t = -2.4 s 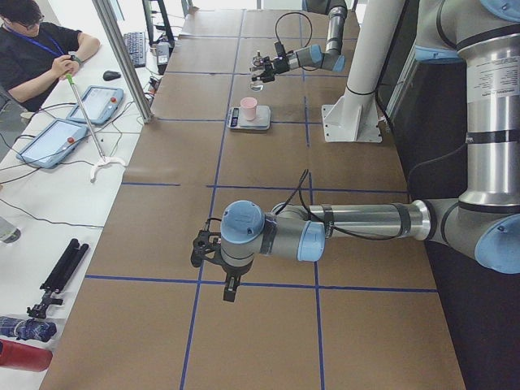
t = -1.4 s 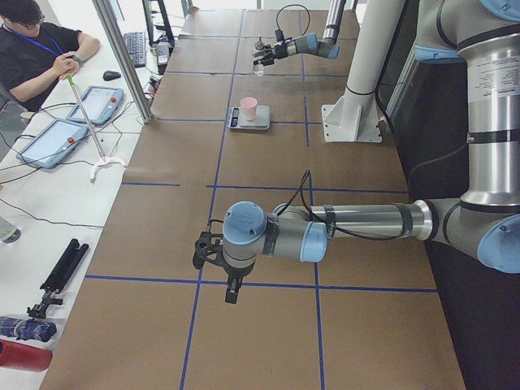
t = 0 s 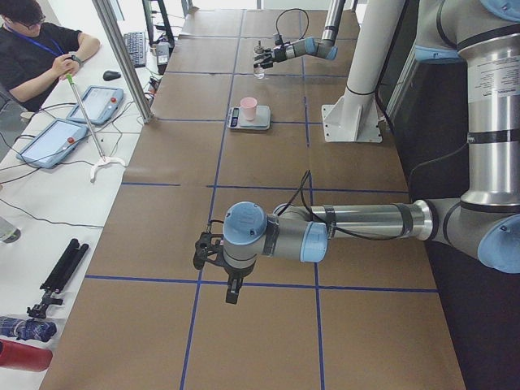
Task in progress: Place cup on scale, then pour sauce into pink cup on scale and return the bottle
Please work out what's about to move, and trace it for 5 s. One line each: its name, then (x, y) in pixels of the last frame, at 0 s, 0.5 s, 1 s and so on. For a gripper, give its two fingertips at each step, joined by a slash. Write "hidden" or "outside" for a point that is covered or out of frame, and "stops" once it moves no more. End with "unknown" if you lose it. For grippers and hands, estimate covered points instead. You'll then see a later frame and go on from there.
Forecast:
right gripper (far arm): (253, 58)/(254, 67) (255, 61)/(255, 69) (255, 61)/(256, 69) (255, 60)/(256, 70) (255, 60)/(257, 70) (256, 59)/(258, 71) (261, 59)/(263, 70) (266, 59)/(268, 69) (270, 56)/(273, 66) (270, 52)/(274, 61) (266, 47)/(270, 55)

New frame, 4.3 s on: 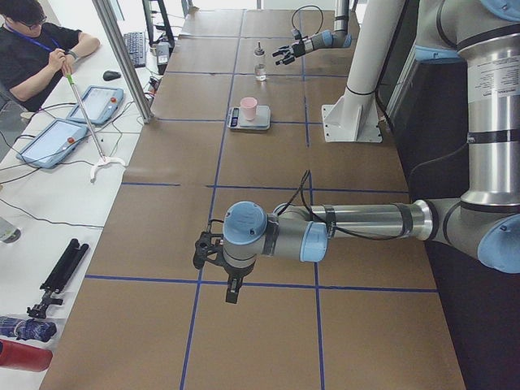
right gripper (far arm): (272, 54)/(275, 63) (268, 49)/(272, 58) (261, 41)/(265, 49) (247, 25)/(250, 34) outside outside outside outside outside outside outside
left gripper (near arm): (232, 303)/(233, 300) (232, 303)/(233, 300) (231, 303)/(233, 299) (231, 302)/(232, 298) (231, 303)/(233, 299) (232, 304)/(233, 300) (232, 301)/(233, 298) (230, 299)/(231, 295) (222, 292)/(224, 289) stops

